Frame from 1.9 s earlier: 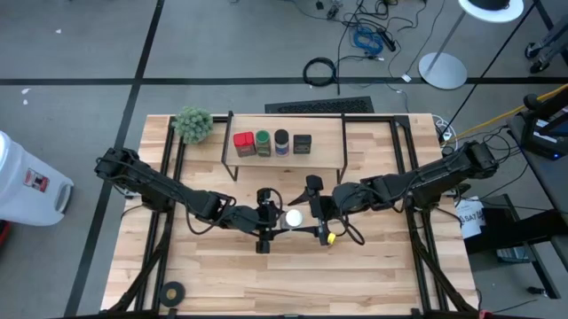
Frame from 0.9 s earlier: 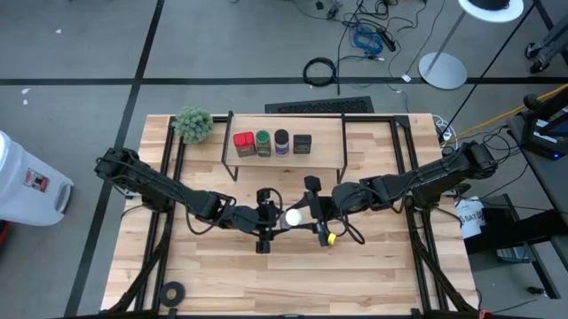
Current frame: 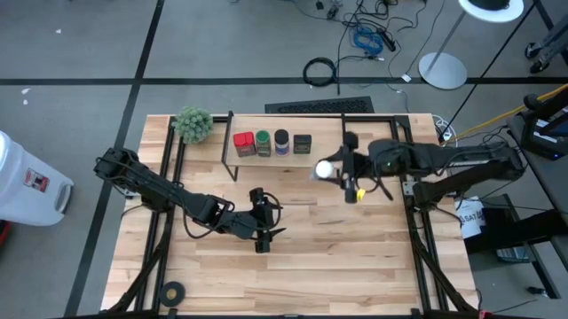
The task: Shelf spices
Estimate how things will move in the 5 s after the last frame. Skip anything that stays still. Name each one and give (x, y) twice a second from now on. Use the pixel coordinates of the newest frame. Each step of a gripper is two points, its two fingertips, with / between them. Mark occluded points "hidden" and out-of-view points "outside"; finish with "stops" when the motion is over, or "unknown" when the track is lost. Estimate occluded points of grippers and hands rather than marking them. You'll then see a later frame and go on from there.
white-capped spice bottle: (321, 171) (330, 145) (327, 139) (322, 141) stops
robot's left gripper: (283, 208)/(285, 228) (283, 208)/(285, 228) (283, 208)/(285, 228) (281, 208)/(283, 228) (281, 208)/(283, 228) (281, 208)/(283, 228) (281, 208)/(283, 228) (281, 208)/(283, 228) (281, 208)/(283, 228) (269, 210)/(272, 230) (251, 209)/(255, 228)
robot's right gripper: (318, 178)/(318, 164) (327, 151)/(328, 138) (324, 142)/(323, 131) (320, 146)/(318, 135) (319, 143)/(317, 132) (318, 144)/(317, 132) (317, 144)/(316, 133) (317, 143)/(316, 131) (316, 138)/(315, 125) (326, 148)/(324, 132) (331, 209)/(324, 193)

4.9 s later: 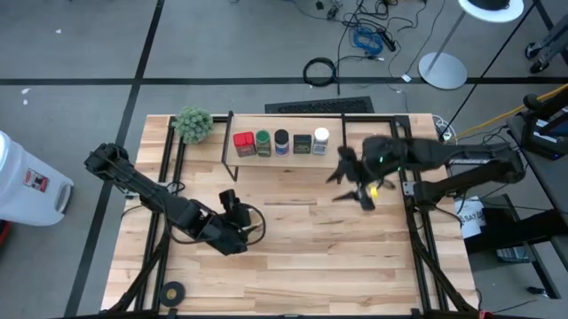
tan-lidded spice jar: (244, 224) hidden hidden hidden hidden (257, 225) (262, 225) (272, 225) stops
robot's left gripper: (252, 207)/(256, 226) (249, 209)/(253, 230) (249, 205)/(255, 228) (255, 203)/(260, 226) (257, 208)/(260, 226) (260, 212)/(261, 230) (266, 213)/(267, 231) (275, 215)/(274, 234) stops
robot's right gripper: (332, 197)/(326, 181) (326, 227)/(320, 210) (325, 232)/(319, 216) (324, 233)/(318, 217) (325, 233)/(319, 217) (317, 234)/(311, 218) (294, 232)/(291, 212) (283, 231)/(280, 212) (275, 237)/(271, 217) stops

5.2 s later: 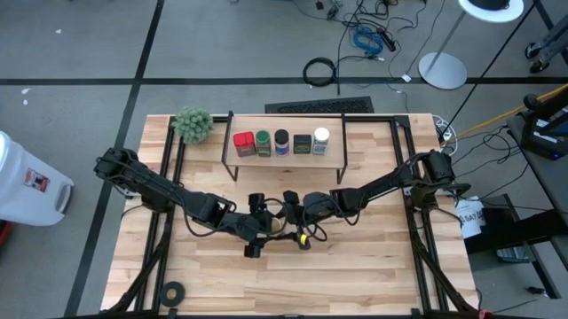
tan-lidded spice jar: (274, 226) (274, 227) (276, 229) (300, 200) (323, 171) (339, 148) (343, 136) (340, 135) (337, 136) (333, 136) (332, 137)
robot's left gripper: (277, 217)/(275, 236) (279, 218)/(277, 240) (272, 206)/(274, 232) (260, 205)/(265, 232) (258, 212)/(261, 239) stops
robot's right gripper: (275, 237)/(271, 221) (275, 238)/(271, 222) (277, 240)/(273, 224) (288, 229)/(282, 211) (326, 181)/(324, 161) (334, 157)/(337, 138) (339, 146)/(340, 128) (337, 140)/(339, 124) (334, 143)/(336, 128) (329, 142)/(330, 128) (328, 145)/(329, 130)

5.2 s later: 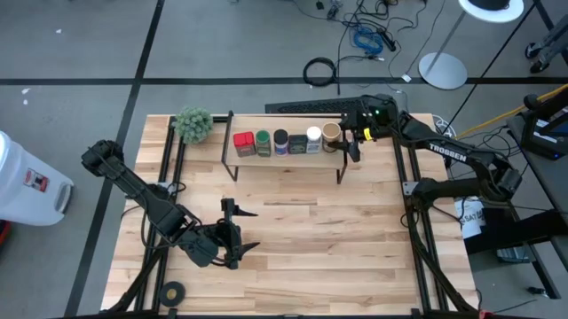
robot's left gripper: (258, 215)/(260, 242) (258, 215)/(260, 243) (258, 215)/(260, 243) (258, 215)/(260, 243) (258, 217)/(259, 244) (257, 216)/(258, 237) (262, 207)/(264, 218) (276, 199)/(276, 202) (273, 197)/(273, 198) (267, 196)/(267, 197) (260, 198)/(260, 198)
robot's right gripper: (328, 145)/(329, 131) (331, 146)/(333, 131) (332, 146)/(333, 132) (331, 144)/(332, 127) (339, 139)/(341, 121) (360, 169)/(359, 151) (352, 188)/(350, 172) (347, 190)/(347, 190) (346, 187)/(346, 187) (346, 190)/(346, 190) (346, 196)/(346, 196)

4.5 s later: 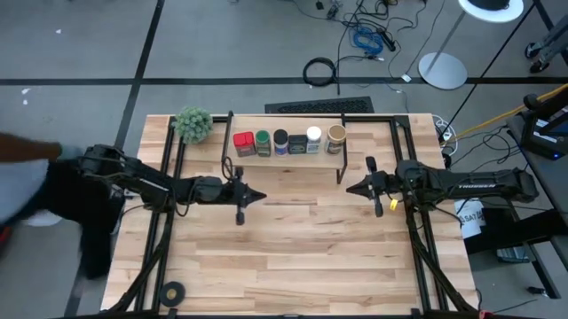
robot's left gripper: (267, 196)/(267, 197) (260, 198)/(260, 198) (249, 196)/(249, 196) (246, 194)/(246, 195) (242, 193)/(242, 193) (237, 190)/(237, 190) (232, 187)/(232, 187) (228, 186)/(228, 186) stops

